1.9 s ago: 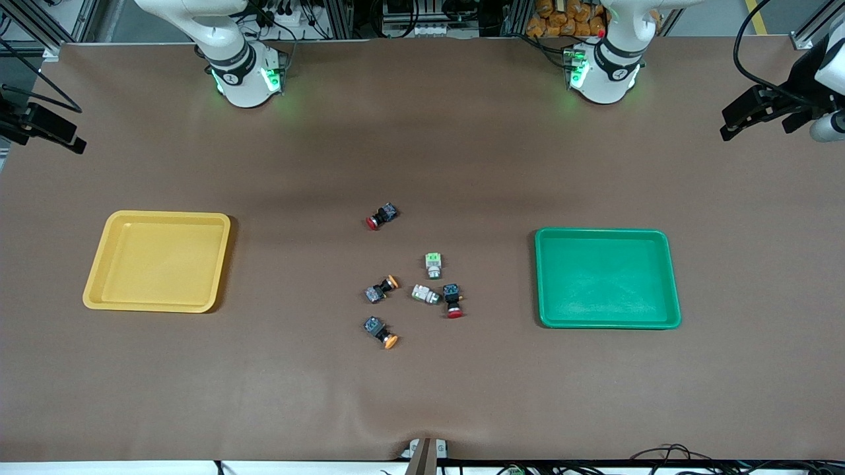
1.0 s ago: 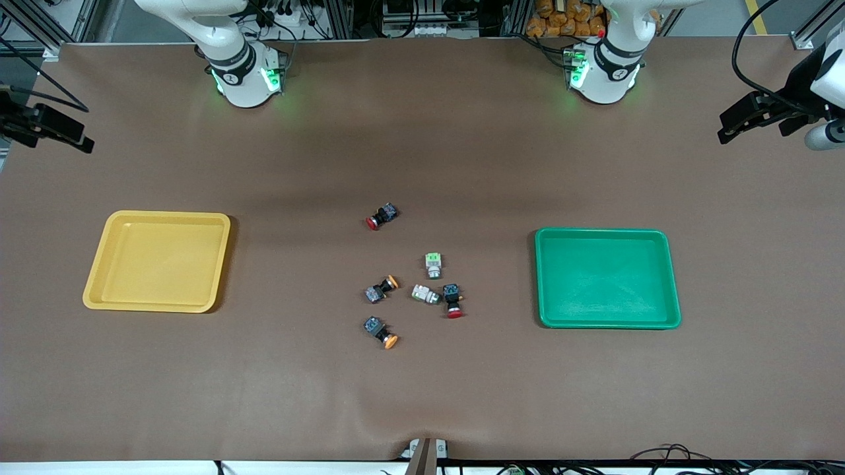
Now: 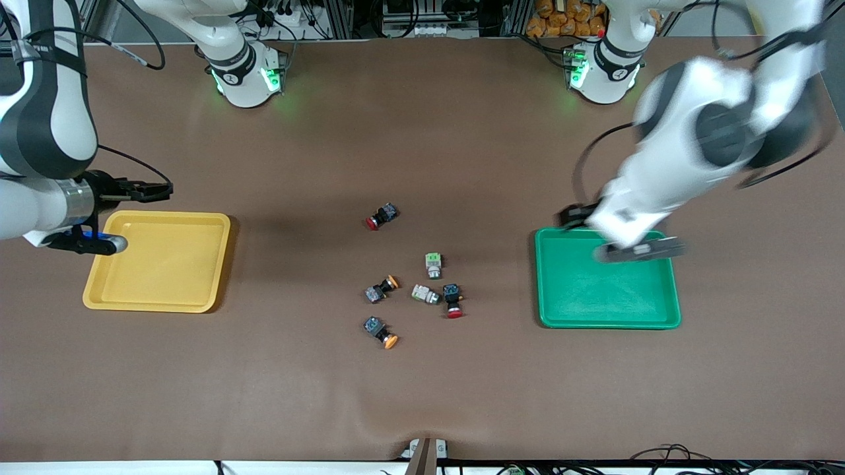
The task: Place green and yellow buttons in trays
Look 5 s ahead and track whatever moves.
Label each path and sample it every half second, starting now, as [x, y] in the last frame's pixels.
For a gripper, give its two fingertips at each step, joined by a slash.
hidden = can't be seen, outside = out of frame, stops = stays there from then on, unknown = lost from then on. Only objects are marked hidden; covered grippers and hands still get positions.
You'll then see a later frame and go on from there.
yellow button with black body: [382, 289] [382, 289] [382, 289] [382, 289] [382, 289] [381, 289] [381, 288] [369, 278] [335, 258] [275, 245] [218, 241]
robot's left gripper: [566, 230]/[611, 226] [461, 257]/[499, 254] [431, 260]/[466, 259] [423, 265]/[455, 263] [428, 266]/[443, 265] [470, 272]/[486, 269] [552, 272]/[569, 267] [598, 271]/[614, 266] [611, 277]/[626, 272] [614, 290]/[630, 285] [605, 296]/[638, 287]
robot's right gripper: [128, 182]/[170, 187] [177, 192]/[216, 206] [225, 205]/[258, 226] [284, 227]/[310, 253] [333, 253]/[351, 283] [357, 269]/[372, 298] [369, 273]/[382, 298] [374, 282]/[381, 294] [327, 255]/[338, 266] [272, 247]/[286, 255] [211, 247]/[226, 249]

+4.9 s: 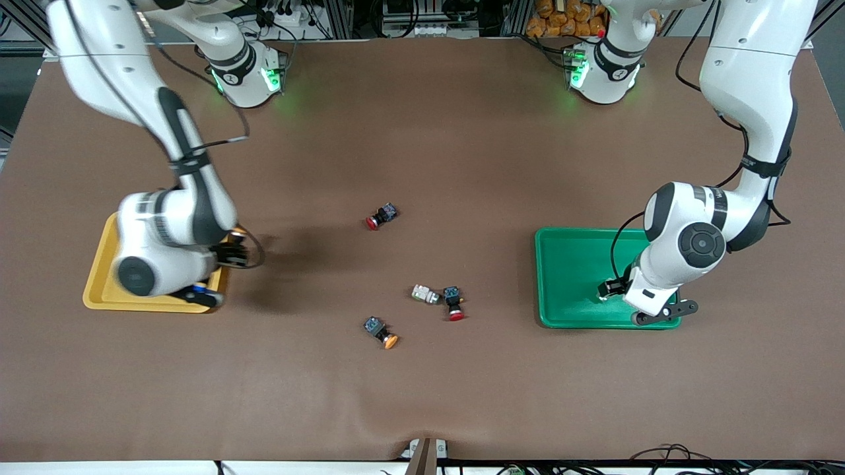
green button with white body: [425, 294] [425, 294] [425, 294] [425, 294] [425, 294] [425, 294] [421, 297] [464, 284] [510, 271] hidden hidden
yellow button with black body: [232, 240] [159, 245] [166, 253] [166, 253] hidden [166, 253] [166, 253] [166, 253] [166, 253] hidden hidden
yellow button with black body: [382, 332] [382, 332] [382, 332] [382, 332] [382, 332] [382, 332] [382, 332] [382, 332] [382, 332] [347, 314] [309, 294]
robot's left gripper: [608, 295]/[636, 287] [546, 293]/[580, 282] [456, 294]/[486, 276] [422, 304]/[445, 279] [412, 304]/[430, 278] [414, 302]/[427, 284] [410, 302]/[417, 293] [441, 285]/[451, 276] [514, 273]/[526, 265] [582, 276]/[594, 269] [577, 283]/[588, 278]
robot's right gripper: [227, 246]/[242, 250] [153, 250]/[167, 247] [142, 252]/[171, 245] [164, 237]/[194, 242] [224, 235]/[254, 247] [276, 265]/[310, 270] [298, 295]/[333, 289] [333, 317]/[367, 306] [356, 334]/[387, 323] [367, 337]/[382, 331] [335, 311]/[349, 305]

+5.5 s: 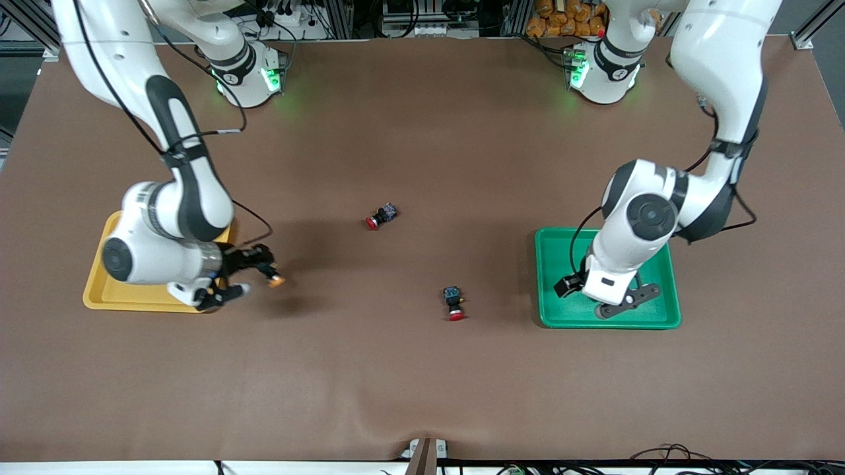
yellow button with black body: [268, 272] [195, 250] [198, 249] [194, 235] stops
robot's left gripper: [565, 295]/[599, 280] [614, 281]/[656, 262] [711, 229]/[766, 220] [728, 181]/[788, 175] [727, 156]/[786, 149] [723, 149]/[781, 143] [720, 148]/[778, 142] [712, 157]/[770, 152] [700, 158]/[757, 154] [697, 159]/[753, 154] [705, 152]/[761, 145]
robot's right gripper: [261, 264]/[274, 258] [183, 239]/[195, 233] [169, 241]/[188, 232] [163, 239]/[188, 225] [150, 226]/[175, 208] [163, 199]/[191, 184] [141, 138]/[185, 136] [103, 108]/[150, 114] [31, 113]/[85, 121] [19, 128]/[74, 136] [17, 127]/[72, 135]

